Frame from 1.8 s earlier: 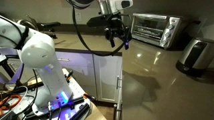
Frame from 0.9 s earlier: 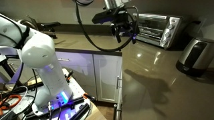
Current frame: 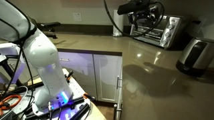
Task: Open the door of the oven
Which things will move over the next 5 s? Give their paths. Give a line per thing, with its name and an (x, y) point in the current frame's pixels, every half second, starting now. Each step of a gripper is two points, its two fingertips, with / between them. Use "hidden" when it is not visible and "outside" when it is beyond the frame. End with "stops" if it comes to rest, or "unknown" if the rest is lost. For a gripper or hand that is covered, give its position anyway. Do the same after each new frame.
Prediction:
gripper: (153, 28)/(138, 29) (153, 28)/(138, 29) (150, 28)/(136, 29) (148, 27)/(136, 27) (150, 23)/(137, 24) (152, 15)/(140, 17) (153, 14)/(141, 16) (152, 14)/(141, 15) (150, 16)/(139, 17) (147, 16)/(139, 18) (142, 10)/(140, 11)

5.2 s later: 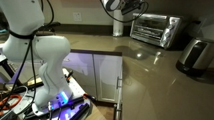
gripper: (140, 8)/(140, 8) (138, 7)/(138, 7) (138, 5)/(138, 5) (138, 2)/(138, 2) (138, 3)/(138, 3) (138, 10)/(138, 10) (141, 14)/(141, 14) (142, 9)/(142, 9) (142, 3)/(142, 3) (141, 6)/(141, 6) (142, 9)/(141, 9)

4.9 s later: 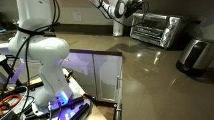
gripper: (142, 9)/(142, 9) (142, 13)/(142, 13) (147, 14)/(147, 14) (150, 10)/(150, 10) (151, 11)/(151, 11) (150, 14)/(150, 14) (148, 14)/(148, 14) (146, 15)/(146, 15) (144, 16)/(143, 16) (141, 18)/(141, 18) (139, 19)/(139, 20)

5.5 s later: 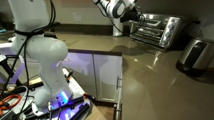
glass toaster oven door with metal handle: (145, 30) (144, 30) (144, 31) (143, 31) (142, 32) (142, 32) (142, 32) (142, 33) stops
gripper: (138, 21)/(138, 21) (137, 23)/(137, 23) (137, 24)/(137, 24) (137, 26)/(137, 26) (135, 27)/(135, 27) (133, 26)/(133, 26) (133, 26)/(133, 26) (132, 26)/(132, 26) (131, 28)/(131, 28) stops

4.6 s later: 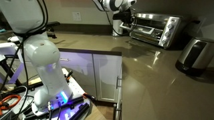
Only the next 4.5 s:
glass toaster oven door with metal handle: (141, 33) (140, 34) (140, 35) (139, 36) (139, 36) (138, 37) (138, 39) (137, 40) (137, 42) (136, 44)
gripper: (131, 27)/(130, 27) (129, 28)/(129, 28) (127, 31)/(127, 31) (127, 32)/(126, 32) (126, 33)/(126, 33) (126, 33)/(126, 33) (125, 35)/(125, 35) (124, 37)/(124, 37) (123, 38)/(123, 38) (124, 32)/(124, 32)

